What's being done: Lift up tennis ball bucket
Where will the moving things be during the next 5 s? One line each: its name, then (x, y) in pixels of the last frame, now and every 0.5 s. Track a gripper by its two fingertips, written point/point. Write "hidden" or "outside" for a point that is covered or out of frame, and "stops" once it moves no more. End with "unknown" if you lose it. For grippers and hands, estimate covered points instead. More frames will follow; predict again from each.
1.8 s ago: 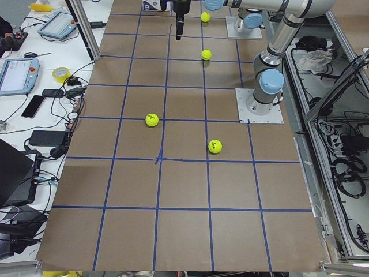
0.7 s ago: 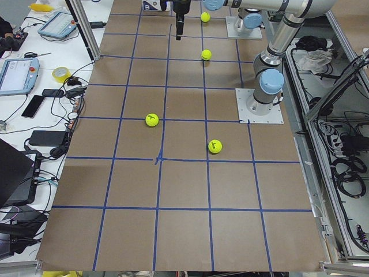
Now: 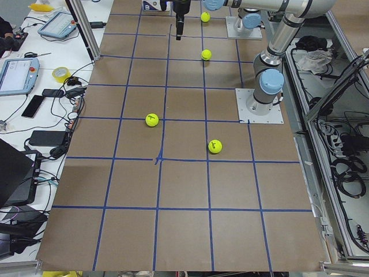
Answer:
robot's right gripper: outside outside outside outside outside outside outside (146, 4)/outside (148, 9)/(148, 2) (146, 11)/(146, 4) (147, 12)/(147, 5)

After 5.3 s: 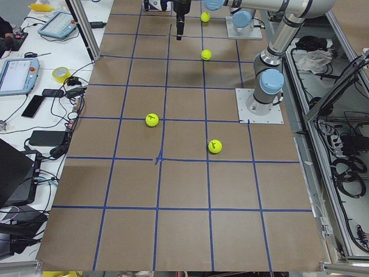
clear tennis ball can: (156, 5) (154, 7) (151, 8) (148, 11) (145, 20) (144, 38) (148, 51) (149, 55) (149, 57) stops
robot's right gripper: (147, 12)/(148, 7) (145, 9)/(145, 4) (141, 11)/(140, 5) (140, 21)/(136, 16) (142, 31)/(134, 26) (147, 46)/(138, 44) (152, 62)/(142, 61) (155, 64)/(144, 63) (155, 58)/(142, 56) (156, 45)/(142, 43) (158, 11)/(145, 8)

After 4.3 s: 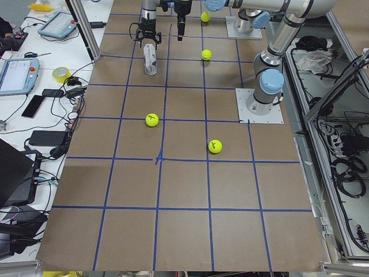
robot's left gripper: (180, 41)/(179, 30) (179, 45)/(178, 34) (169, 55)/(169, 43) (157, 64)/(156, 51) (151, 68)/(149, 54) (153, 68)/(150, 55) (153, 68)/(151, 55) (152, 69)/(150, 56) (151, 70)/(149, 58) (152, 70)/(149, 59) (151, 66)/(149, 60)
robot's right gripper: (156, 51)/(142, 49) (157, 23)/(144, 20) outside outside outside outside outside outside outside outside outside

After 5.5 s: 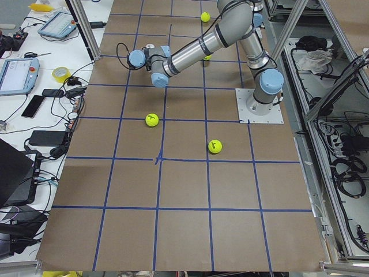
clear tennis ball can: (150, 57) (149, 55) (148, 52) (147, 50) (147, 53) (147, 56) stops
robot's left gripper: (150, 60)/(150, 59) (150, 48)/(150, 48) (149, 37)/(149, 37) (147, 40)/(147, 40) (147, 43)/(147, 43) (148, 47)/(148, 47) (148, 47)/(148, 47) (148, 46)/(148, 46) (148, 47)/(148, 47) (147, 43)/(147, 36) (149, 29)/(151, 18)

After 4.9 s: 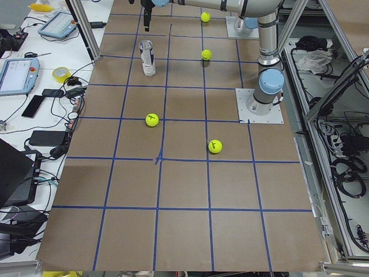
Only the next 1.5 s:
robot's left gripper: (147, 32)/(149, 21) (165, 28)/(167, 18) (170, 33)/(171, 22) (171, 34)/(172, 23)

